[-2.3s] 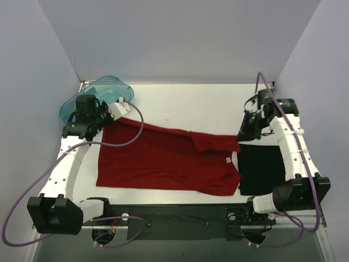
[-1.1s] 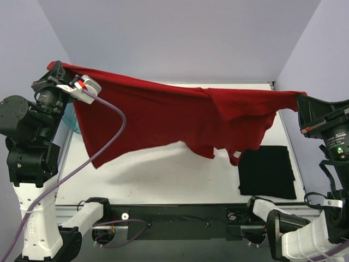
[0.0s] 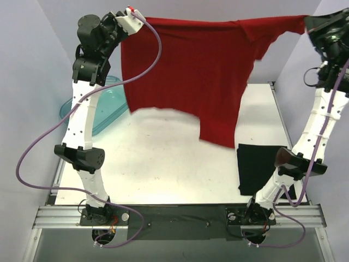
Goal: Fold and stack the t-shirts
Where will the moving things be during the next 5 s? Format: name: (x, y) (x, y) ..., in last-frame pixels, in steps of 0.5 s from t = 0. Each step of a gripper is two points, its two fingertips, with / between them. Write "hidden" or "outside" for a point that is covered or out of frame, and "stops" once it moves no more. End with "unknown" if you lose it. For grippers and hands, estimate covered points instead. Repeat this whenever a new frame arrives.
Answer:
red t-shirt: (196, 72) (212, 69) (185, 139) (180, 152) (179, 142) (179, 141) (179, 141) (179, 141) (177, 145) (171, 159) (170, 160)
robot's left gripper: (117, 16)/(117, 16) (118, 57)/(118, 57) (117, 167)/(117, 167) (116, 171)/(116, 171) (125, 142)/(125, 142) (124, 140)/(124, 141) (116, 118)/(119, 124) (123, 150)/(122, 163) (116, 161)/(116, 161) (106, 182)/(106, 183) (103, 158)/(106, 167)
robot's right gripper: (308, 17)/(308, 18) (286, 79)/(287, 80) (233, 195)/(234, 196) (233, 182)/(235, 183) (234, 152)/(235, 152) (231, 143)/(233, 144) (234, 135)/(243, 138) (228, 174)/(238, 180) (230, 179)/(232, 180) (230, 194)/(232, 195) (226, 158)/(236, 163)

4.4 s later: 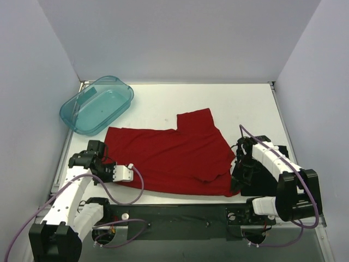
red t-shirt: (171, 158) (170, 160) (170, 161) (169, 163) (169, 163) (169, 164) (168, 165) (168, 174) (168, 177) stops
robot's left gripper: (107, 179)/(107, 179) (103, 170)/(103, 181) (110, 131)/(115, 139) (116, 126)/(118, 135) (123, 127)/(121, 136) (122, 131)/(121, 136) (120, 136)/(120, 136) (114, 161)/(114, 161) (112, 163)/(110, 170) (112, 154)/(111, 165) (110, 170)/(110, 172)
robot's right gripper: (231, 192)/(232, 193) (228, 180)/(237, 184) (212, 108)/(221, 111) (205, 115)/(210, 117) (209, 122)/(210, 123) (210, 120)/(211, 121) (215, 121)/(216, 121) (220, 173)/(221, 174) (221, 184)/(222, 184) (222, 184)/(223, 184) (221, 181)/(222, 181)

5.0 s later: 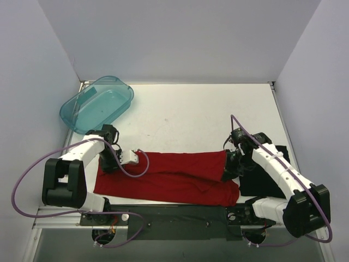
red t-shirt: (168, 177) (167, 180) (166, 180) (167, 176) (170, 159) (172, 152) (172, 152) (176, 146) (178, 143) (179, 141) (183, 137)
robot's left gripper: (110, 169)/(110, 173) (108, 168)/(108, 168) (105, 171)/(104, 172) (108, 143)/(109, 151) (113, 156)/(114, 164) (115, 151)/(117, 159) (116, 158)/(118, 165) (134, 170)/(134, 182) (132, 167)/(133, 180) (134, 170)/(136, 184) (143, 169)/(142, 184)
robot's right gripper: (221, 180)/(222, 181) (222, 197)/(224, 198) (217, 187)/(228, 190) (220, 160)/(229, 163) (213, 124)/(215, 124) (217, 104)/(227, 108) (224, 137)/(229, 139) (210, 104)/(214, 107) (224, 100)/(231, 106) (215, 100)/(215, 101) (219, 91)/(227, 104)

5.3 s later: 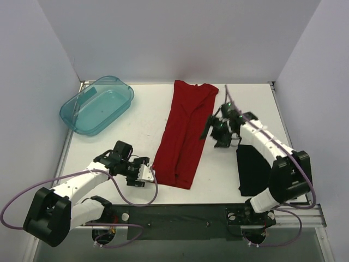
red t-shirt: (185, 134) (184, 135) (190, 142) (194, 145) (195, 146) (195, 145) (195, 141) (195, 137) (196, 128) (197, 122) (197, 121)
robot's left gripper: (148, 168)/(145, 183) (148, 171)/(145, 186) (159, 178)/(153, 193) (171, 187)/(162, 200) (175, 189)/(167, 199) (180, 190)/(171, 200) (184, 192)/(178, 199) (179, 190)/(179, 190) (181, 137)/(181, 137) (186, 120)/(186, 120) (180, 118)/(184, 124)
robot's right gripper: (200, 139)/(214, 147) (186, 179)/(190, 181) (205, 192)/(207, 193) (202, 179)/(204, 179) (191, 168)/(192, 168) (197, 166)/(200, 167) (213, 195)/(223, 199) (213, 190)/(215, 191) (214, 141)/(215, 142) (215, 126)/(216, 126) (218, 118)/(223, 121)

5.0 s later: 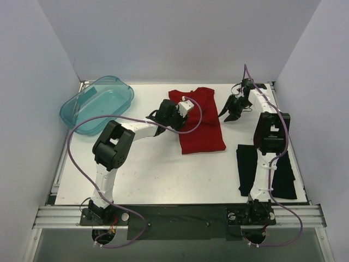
red t-shirt: (197, 121) (197, 122) (197, 124) (199, 128) (199, 128) (199, 129) (197, 143) (194, 157) (192, 165) (191, 169) (191, 169)
robot's left gripper: (179, 118)/(184, 123) (183, 114)/(186, 118) (192, 148)/(192, 152) (184, 148)/(184, 154) (185, 154)/(181, 168) (187, 159)/(187, 159) (185, 161)/(185, 161) (174, 165)/(174, 165) (170, 159)/(170, 159) (171, 146)/(171, 146) (171, 140)/(174, 144)
robot's right gripper: (219, 117)/(224, 121) (210, 126)/(213, 128) (215, 150)/(216, 151) (223, 157)/(225, 158) (218, 158)/(226, 164) (219, 162)/(220, 163) (220, 165)/(221, 165) (217, 177)/(219, 177) (216, 170)/(217, 171) (212, 155)/(213, 156) (214, 150)/(220, 153)

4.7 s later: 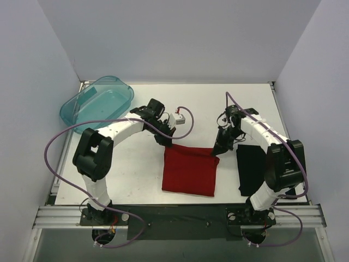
red t-shirt: (190, 170) (191, 168) (191, 168) (193, 166) (192, 166) (198, 165) (222, 165) (244, 167) (258, 169) (262, 171) (264, 171)
robot's left gripper: (171, 146)/(171, 146) (169, 131)/(173, 137) (179, 141)/(179, 141) (171, 138)/(172, 139) (156, 135)/(161, 137) (155, 144)/(161, 146) (155, 140)/(160, 142) stops
robot's right gripper: (212, 155)/(213, 155) (218, 144)/(225, 148) (210, 154)/(211, 154) (209, 144)/(215, 146) (207, 169)/(219, 176) (212, 166)/(213, 166) (239, 160)/(241, 160) (255, 157)/(257, 156) (271, 161)/(274, 160) (281, 165)/(283, 164) (285, 169)/(287, 169)

